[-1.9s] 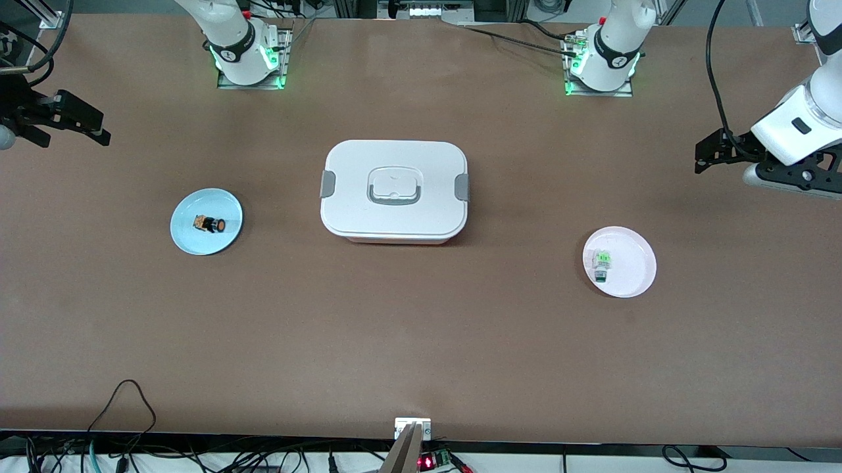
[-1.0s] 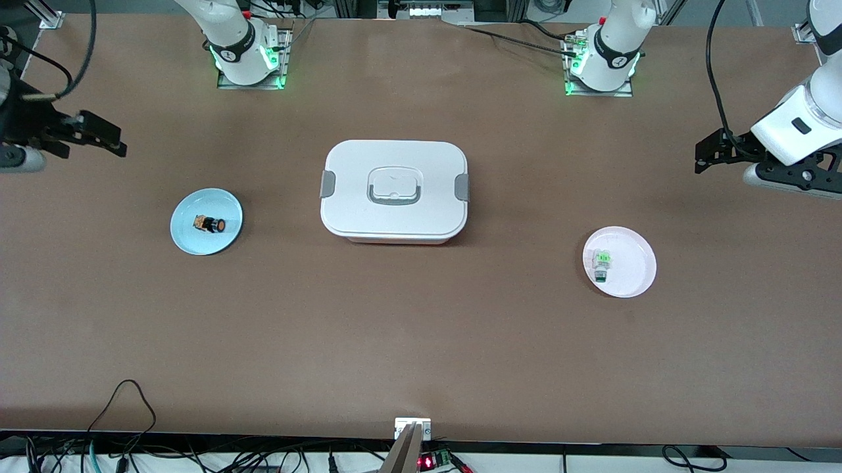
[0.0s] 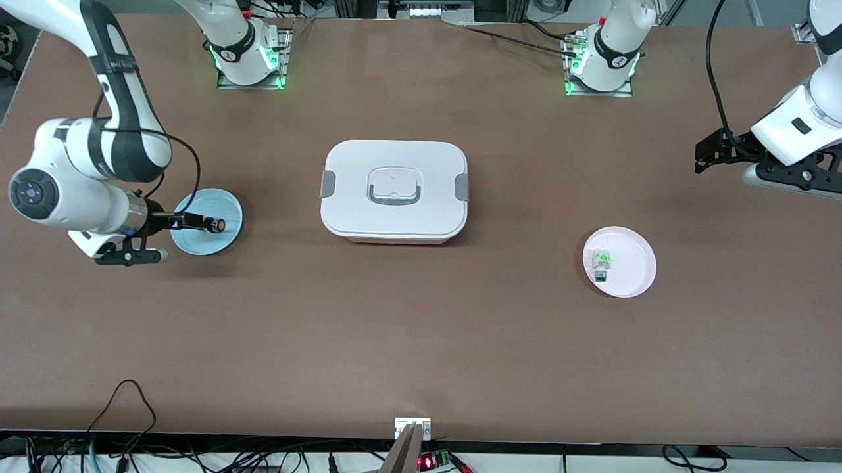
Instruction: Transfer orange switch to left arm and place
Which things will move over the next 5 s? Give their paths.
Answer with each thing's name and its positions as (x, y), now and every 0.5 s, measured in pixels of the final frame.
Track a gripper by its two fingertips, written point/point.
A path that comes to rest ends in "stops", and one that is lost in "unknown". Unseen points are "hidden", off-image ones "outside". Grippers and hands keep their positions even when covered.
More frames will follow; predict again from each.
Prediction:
orange and black switch: (209, 225) (209, 225) (209, 225) (209, 225) (209, 225) (209, 225) (210, 225) (211, 224) (246, 223) (297, 210) (350, 191)
robot's left gripper: (697, 169)/(750, 179) (697, 169)/(750, 179) (697, 169)/(750, 179) (697, 169)/(750, 179) (697, 169)/(750, 179) (697, 169)/(750, 179) (697, 169)/(750, 179) (697, 169)/(750, 179) (697, 168)/(749, 177) (675, 143)/(717, 153) (646, 127)/(663, 142)
robot's right gripper: (160, 226)/(198, 225) (176, 228)/(210, 227) (183, 222)/(215, 221) (187, 224)/(219, 224) (190, 225)/(222, 225) (196, 224)/(220, 223) (194, 227)/(219, 226) (196, 235)/(223, 226) (235, 236)/(258, 219) (291, 227)/(312, 202) (348, 210)/(367, 178)

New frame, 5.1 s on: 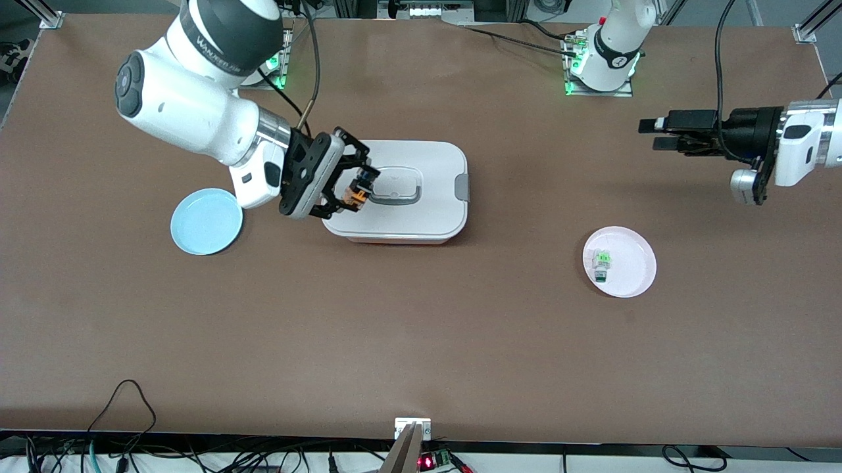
orange and black switch: (359, 188) (430, 154) (470, 129) (490, 114) (497, 108) (497, 112) (497, 113) (497, 113) (499, 116) (530, 152) (561, 188)
robot's left gripper: (638, 127)/(651, 143) (600, 130)/(586, 145) (535, 152)/(517, 160) (509, 152)/(492, 156) (489, 129)/(476, 128) (502, 118)/(494, 120) (488, 116)/(485, 118) (488, 117)/(485, 118) (490, 119)/(487, 120) (514, 148)/(516, 151) (550, 199)/(557, 206)
robot's right gripper: (357, 207)/(377, 174) (428, 179)/(449, 141) (466, 157)/(489, 117) (485, 142)/(509, 101) (493, 138)/(515, 97) (493, 140)/(515, 100) (493, 140)/(515, 100) (493, 141)/(515, 100) (486, 139)/(519, 83) (449, 171)/(481, 118) (367, 213)/(398, 168)

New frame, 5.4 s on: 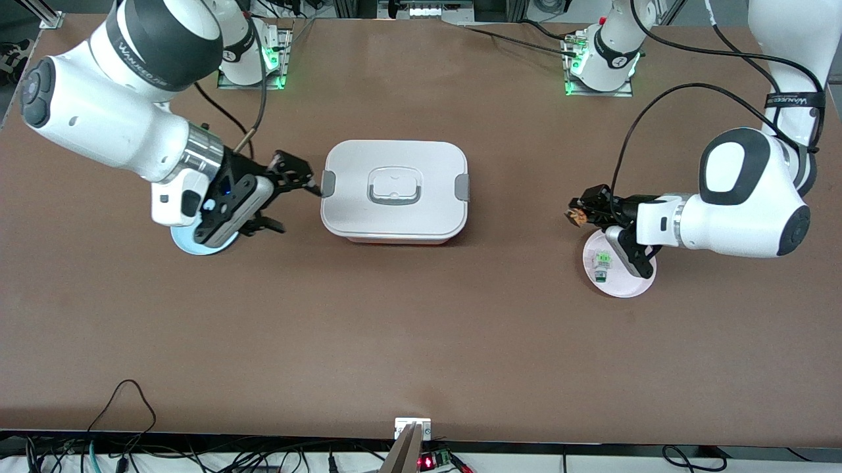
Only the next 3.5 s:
orange and black switch: (584, 214) (624, 241) (641, 268) (635, 266) stops
robot's left gripper: (570, 203)/(579, 215) (620, 232)/(626, 248) (640, 263)/(640, 279) (626, 257)/(626, 273) (632, 246)/(634, 281) (673, 222)/(685, 261) (688, 212)/(726, 241) (719, 193)/(774, 207)
robot's right gripper: (285, 228)/(320, 194) (192, 210)/(237, 194) (119, 189)/(169, 189) (95, 174)/(146, 177) (92, 174)/(144, 176) (89, 175)/(140, 177) stops

